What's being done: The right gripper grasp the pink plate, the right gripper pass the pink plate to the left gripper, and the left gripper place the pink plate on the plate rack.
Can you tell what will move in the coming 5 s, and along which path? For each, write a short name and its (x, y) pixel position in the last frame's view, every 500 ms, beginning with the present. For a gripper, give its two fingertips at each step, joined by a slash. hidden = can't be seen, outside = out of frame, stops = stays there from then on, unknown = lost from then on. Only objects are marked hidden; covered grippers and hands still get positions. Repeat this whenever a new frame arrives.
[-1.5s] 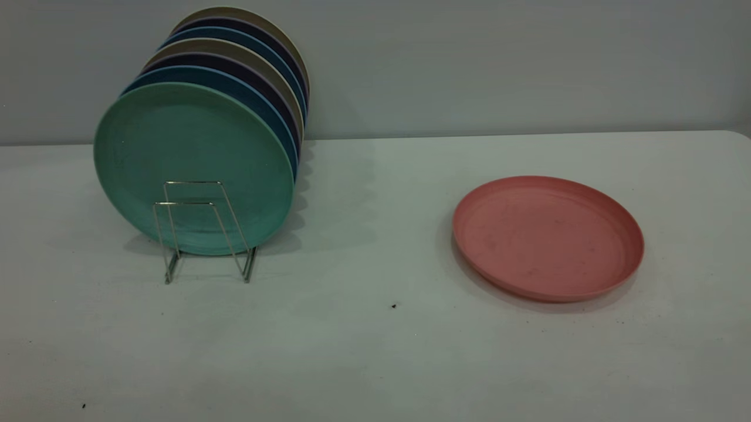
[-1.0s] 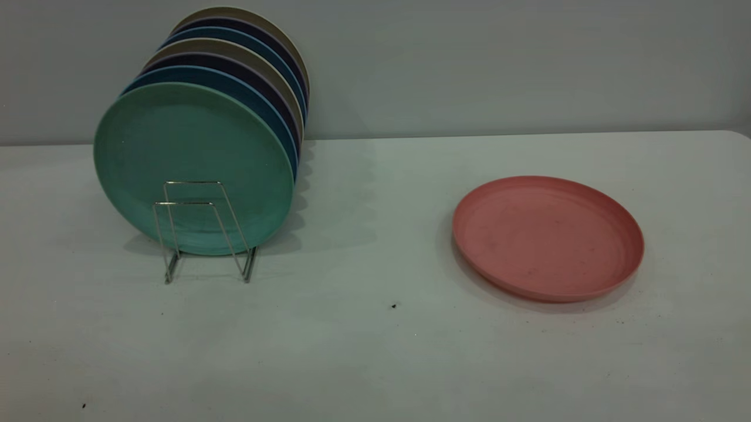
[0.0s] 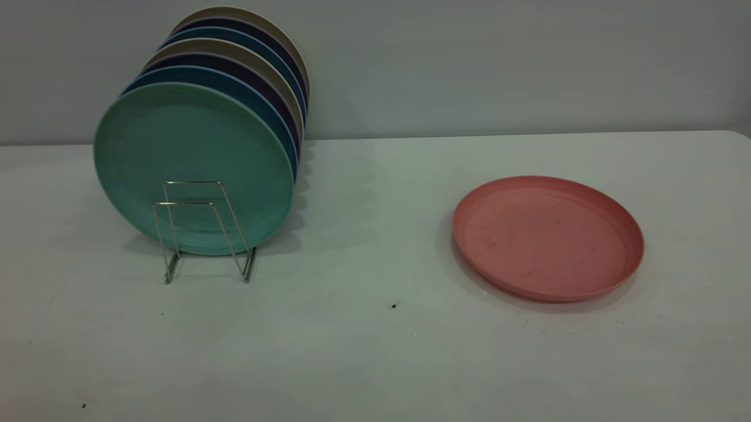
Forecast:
pink plate: (548, 238) (548, 238) (548, 238) (548, 238) (548, 238) (548, 238) (548, 238) (548, 238) (544, 229) (539, 219) (526, 203)
robot's left gripper: outside outside outside outside/(4, 39) outside/(10, 56) outside/(10, 59) outside/(12, 74) outside/(12, 74) outside/(12, 74) outside/(23, 61) (105, 170)/(142, 135)
robot's right gripper: outside outside outside (717, 98)/outside (651, 164)/(681, 179) (663, 212)/(689, 227) (645, 232)/(669, 248) (614, 231)/(634, 246) (602, 239)/(605, 241) (605, 232)/(606, 232) (593, 207)/(593, 208)

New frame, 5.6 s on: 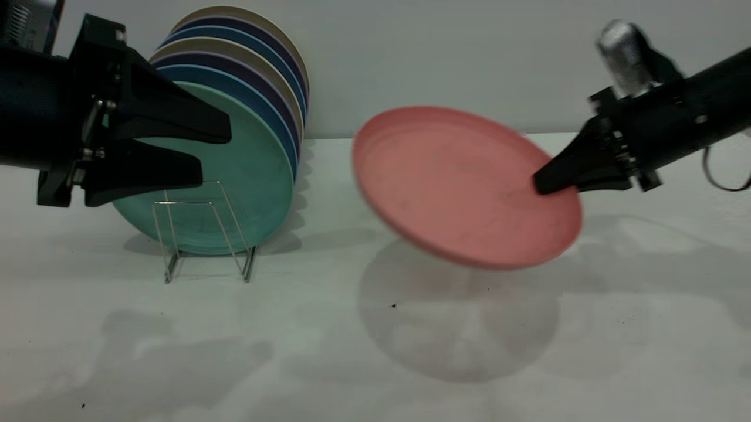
pink plate: (467, 188) (402, 192) (317, 186) (264, 177) (243, 196) (208, 169) (170, 131) (131, 93) (132, 87) (141, 93) (145, 115)
robot's left gripper: (202, 171)/(227, 131) (204, 171)/(228, 131) (203, 172)/(228, 132) (205, 163)/(211, 153) (195, 170)/(202, 164) (189, 98)/(195, 98) (150, 12)/(148, 22) (137, 11)/(134, 22) (146, 1)/(143, 10) (159, 30)/(157, 39) (162, 50)/(159, 59)
robot's right gripper: (541, 186)/(542, 186) (478, 192)/(478, 193) (418, 181)/(418, 182) (370, 163)/(372, 166) (440, 90)/(458, 137) (599, 177)/(612, 192) (649, 221)/(650, 221) stops

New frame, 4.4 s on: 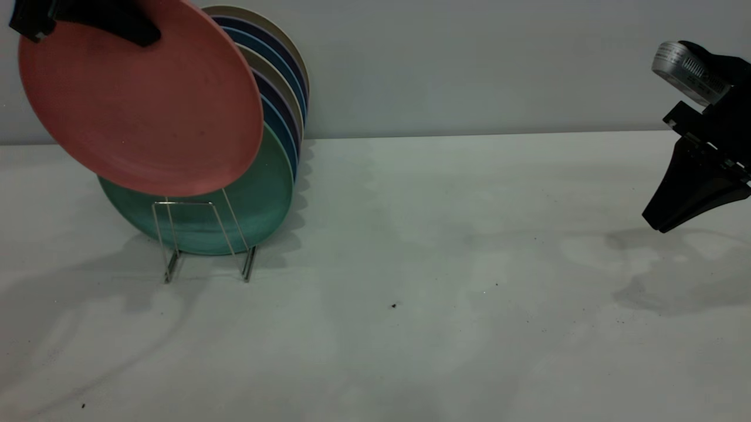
pink plate: (141, 89) (144, 111) (147, 132) (150, 154) (184, 188) stops
robot's left gripper: (159, 27)/(156, 36) (163, 43)/(161, 52) (158, 58)/(155, 66) (159, 59)/(154, 74) (146, 73)/(140, 91) (92, 24)/(112, 20) outside outside outside outside outside
robot's right gripper: (651, 222)/(652, 222) (651, 222)/(652, 222) (651, 221)/(651, 221) (651, 220)/(652, 221) (651, 220)/(652, 221) (707, 236)/(708, 237) outside outside outside outside outside

